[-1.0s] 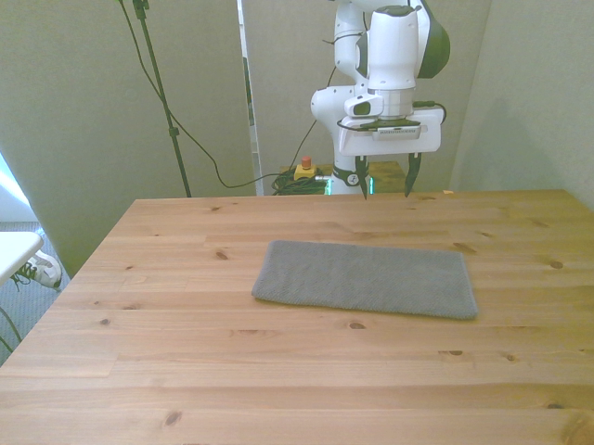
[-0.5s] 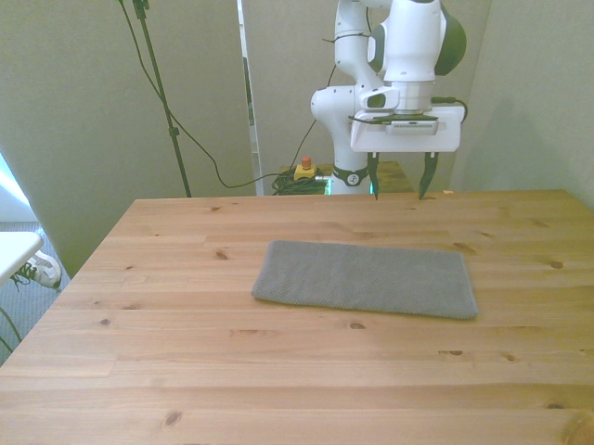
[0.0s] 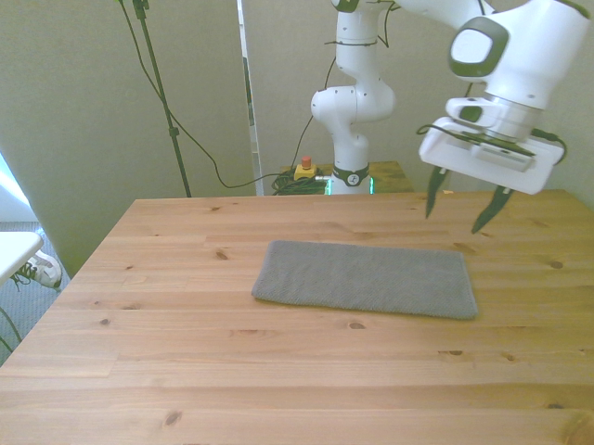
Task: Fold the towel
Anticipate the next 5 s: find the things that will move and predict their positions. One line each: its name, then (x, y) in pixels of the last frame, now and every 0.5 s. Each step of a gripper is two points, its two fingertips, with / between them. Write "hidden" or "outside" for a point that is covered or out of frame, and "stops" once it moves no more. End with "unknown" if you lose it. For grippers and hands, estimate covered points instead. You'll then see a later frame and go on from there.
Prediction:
gray towel: (366, 278) (366, 278) (366, 278) (365, 278) (365, 277) (365, 276) (361, 274) (348, 268) (335, 262) (310, 261) (295, 261)
gripper: (430, 215)/(473, 229) (446, 243)/(483, 263) (448, 258)/(482, 279) (433, 261)/(466, 284) (417, 260)/(450, 282) (436, 268)/(453, 278) (438, 270)/(442, 272) (432, 237)/(432, 237) (346, 219)/(346, 219) (298, 218)/(298, 218) (284, 220)/(284, 220)

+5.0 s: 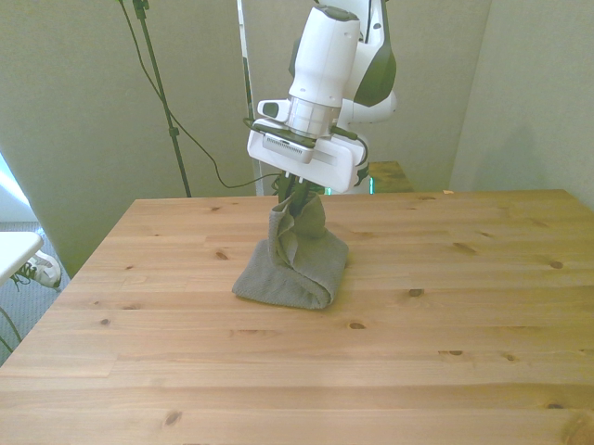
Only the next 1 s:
gripper: (284, 220)/(284, 220) (272, 218)/(276, 220) (275, 204)/(297, 212)

